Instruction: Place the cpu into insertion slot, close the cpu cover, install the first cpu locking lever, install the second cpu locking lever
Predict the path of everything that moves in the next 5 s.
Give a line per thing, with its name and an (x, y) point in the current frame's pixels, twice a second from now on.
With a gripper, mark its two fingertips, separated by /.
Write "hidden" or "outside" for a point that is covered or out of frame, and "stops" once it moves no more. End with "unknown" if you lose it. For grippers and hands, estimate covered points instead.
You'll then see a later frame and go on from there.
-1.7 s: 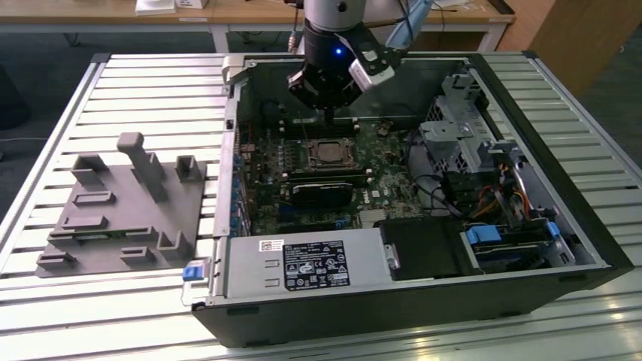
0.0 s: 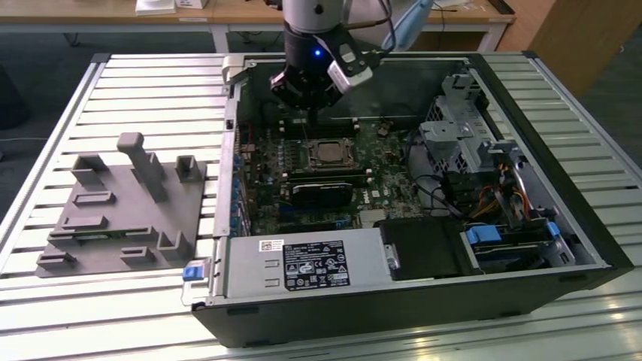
gripper: (312, 130)/(311, 130) (311, 131)/(311, 131) (309, 132)/(309, 132) (304, 133)/(303, 133) (300, 133)/(300, 133) (298, 133)/(297, 133) (296, 130)/(296, 130) (295, 128)/(295, 128) (296, 127)/(295, 127) (300, 126)/(299, 127) (305, 126)/(305, 126)

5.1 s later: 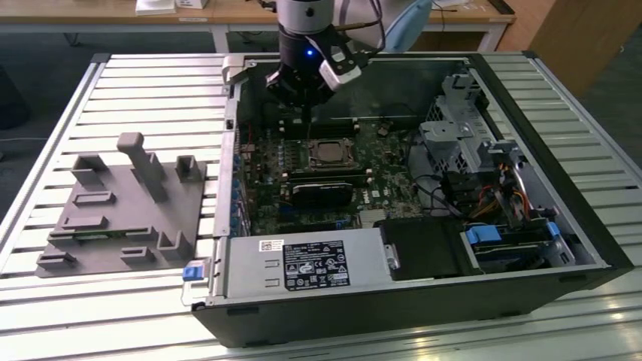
thin metal CPU locking lever: (310, 129) (319, 131) (325, 132) stops
gripper: (306, 126)/(306, 126) (313, 126)/(313, 126) (314, 125)/(314, 125) (316, 126)/(315, 126) (319, 127)/(318, 127) (320, 130)/(320, 130) (321, 130)/(320, 130) stops

